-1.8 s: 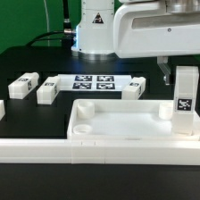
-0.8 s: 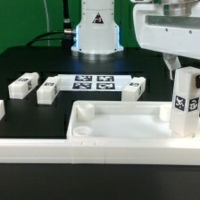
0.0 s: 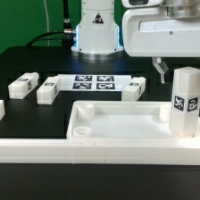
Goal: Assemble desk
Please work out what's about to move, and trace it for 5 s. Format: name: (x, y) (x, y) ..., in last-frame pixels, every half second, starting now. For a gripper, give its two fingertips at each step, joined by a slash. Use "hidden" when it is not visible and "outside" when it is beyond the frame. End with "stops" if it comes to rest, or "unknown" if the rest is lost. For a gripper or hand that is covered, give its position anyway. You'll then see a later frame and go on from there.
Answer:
gripper: (172, 82)/outside (169, 86)/outside (173, 91)/outside (180, 89)/(197, 84) (178, 88)/(196, 85) (175, 87)/(195, 87) (176, 87)/(196, 89) (182, 85)/(198, 90) (171, 85)/outside (169, 89)/outside (173, 93)/outside

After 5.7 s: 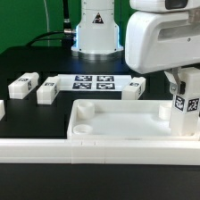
gripper: (181, 92)/(196, 89) (176, 92)/(194, 89) (176, 90)/(195, 91) (177, 89)/(195, 92) (168, 88)/outside (167, 91)/outside (172, 95)/outside (176, 96)/outside (183, 93)/(195, 89) (180, 92)/(197, 89) (178, 92)/(197, 90)

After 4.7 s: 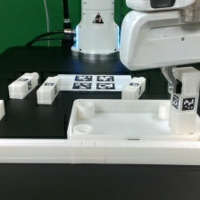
white desk tabletop: (133, 123) (132, 122) (121, 119) (119, 119) stops
white desk leg: (185, 102) (185, 102) (171, 102) (168, 102) stops
gripper: (179, 92)/(197, 90) (176, 91)/(196, 91) (164, 91)/(184, 93) (154, 90)/(182, 94) (151, 66)/(194, 69) (140, 55)/(182, 57) (135, 54)/(174, 55) (120, 58)/(156, 59) (111, 63)/(144, 65) (109, 66)/(140, 70) (110, 70)/(141, 72)

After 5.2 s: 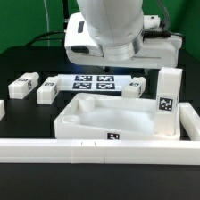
white desk leg: (134, 89) (134, 89) (134, 89) (134, 89) hidden hidden hidden (121, 65) (119, 67) (116, 50) (110, 50)
gripper: (110, 71)/(141, 72) (115, 79)/(145, 80) (114, 80)/(144, 81) (113, 84)/(142, 86) (116, 91)/(145, 93) (121, 92)/(140, 93) (122, 88)/(135, 88) (113, 64)/(127, 63) (111, 68)/(126, 67) (108, 42)/(125, 40) (101, 37)/(119, 35)

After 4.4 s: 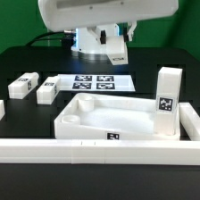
white desk leg: (117, 51) (111, 50) (105, 52) (95, 61) (85, 69) (78, 73) (74, 80) (73, 82) (71, 82) (70, 85) (69, 89)
gripper: (107, 44)/(123, 41) (105, 43)/(123, 41) (93, 27)/(112, 24) (83, 31)/(103, 30) (79, 38)/(99, 37) (69, 40)/(89, 40) (64, 48)/(82, 49) (66, 51)/(84, 52) (62, 52)/(80, 53) (64, 55)/(82, 56) (63, 59)/(81, 60)

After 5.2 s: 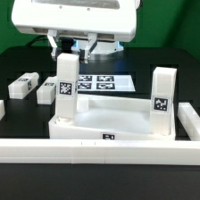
white desk tabletop: (114, 120) (114, 120) (114, 120) (114, 120) (114, 120) (114, 120) (114, 120) (114, 120) (116, 120) (121, 120) (124, 120)
white desk leg: (162, 102) (163, 102) (163, 102) (163, 102) (163, 102) (163, 102) (163, 102) (163, 102) (165, 102) (171, 102) (175, 101)
white desk leg: (67, 89) (68, 89) (68, 89) (68, 89) (68, 89) (68, 89) (68, 89) (67, 89) (67, 88) (72, 88) (75, 88)
gripper: (61, 59)/(79, 61) (55, 60)/(86, 63) (48, 56)/(88, 60) (47, 46)/(88, 48) (53, 56)/(94, 55) (50, 61)/(91, 58) (48, 66)/(90, 66) (51, 70)/(78, 70) (56, 70)/(74, 70) (60, 70)/(77, 71) (66, 70)/(80, 72)

